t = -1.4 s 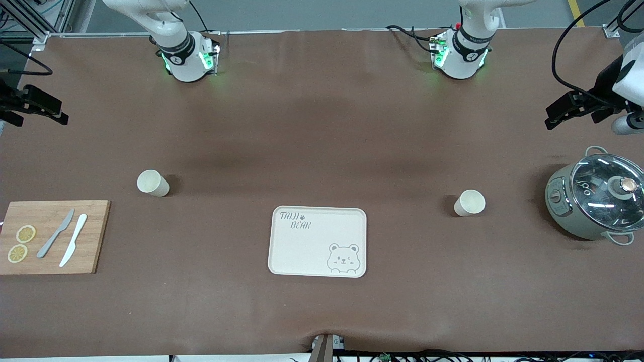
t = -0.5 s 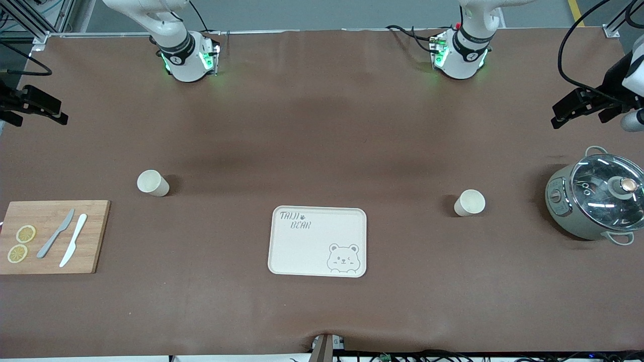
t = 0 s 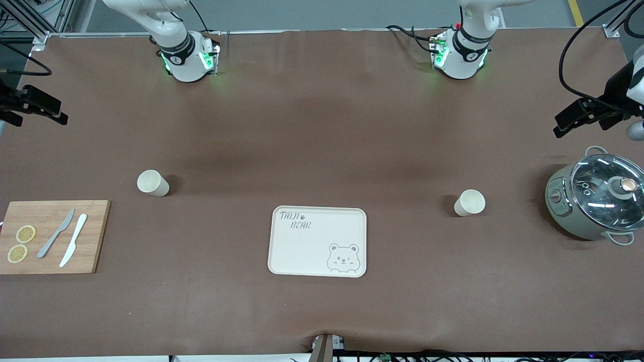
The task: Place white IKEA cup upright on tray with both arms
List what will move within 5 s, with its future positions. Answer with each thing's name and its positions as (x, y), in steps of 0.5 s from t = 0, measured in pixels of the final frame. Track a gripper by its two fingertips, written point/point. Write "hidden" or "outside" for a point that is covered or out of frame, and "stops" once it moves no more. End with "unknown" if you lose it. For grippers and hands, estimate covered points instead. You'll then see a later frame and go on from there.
white cup: (470, 203) (470, 203) (470, 203) (470, 203) (470, 203) (470, 203) (469, 200) (472, 208) (450, 216) (422, 215) (388, 215)
robot's left gripper: (557, 134)/(599, 127) (542, 152)/(581, 145) (526, 179)/(561, 172) (508, 196)/(540, 190) (483, 206)/(511, 201) (472, 198)/(496, 192) (475, 197)/(484, 195) (482, 207)/(483, 207) (459, 214)/(460, 214) (434, 212)/(435, 212) (391, 211)/(391, 210)

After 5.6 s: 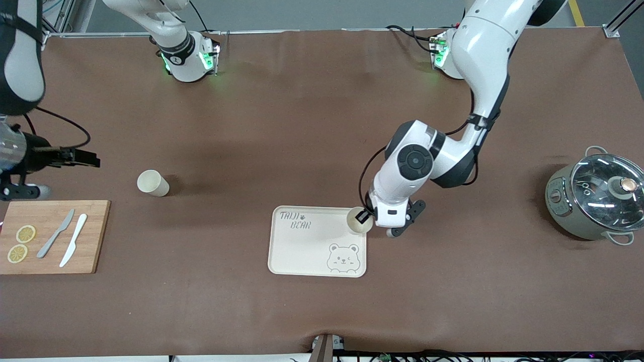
white cup: (360, 220) (351, 226) stops
white cup: (153, 183) (153, 183) (153, 183) (153, 183) (157, 182) (178, 195) (235, 211) (267, 217) (288, 219) stops
robot's left gripper: (365, 215)/(366, 214) (356, 221)/(356, 220) (353, 226)/(360, 219) (368, 244)/(386, 222) (416, 245)/(434, 220) (477, 220)/(503, 196) (525, 196)/(557, 175) (575, 184)/(613, 168) (583, 152)/(625, 139) (574, 136)/(618, 124) (564, 136)/(608, 126)
robot's right gripper: (61, 164)/(97, 163) (83, 179)/(115, 179) (103, 184)/(131, 185) (128, 183)/(144, 184) (143, 182)/(144, 182) (164, 192)/(165, 192) (224, 208)/(224, 209) (266, 216)/(267, 217) (284, 214)/(285, 214) (279, 218)/(279, 218) (268, 216)/(281, 224)

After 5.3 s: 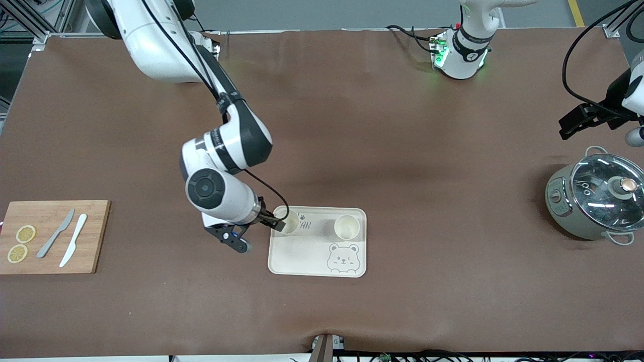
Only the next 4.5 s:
robot's right gripper: (253, 209)/(277, 224) (179, 196)/(206, 215) (117, 173)/(147, 187) (46, 154)/(82, 157) (18, 126)/(60, 127) (23, 124)/(65, 122) stops

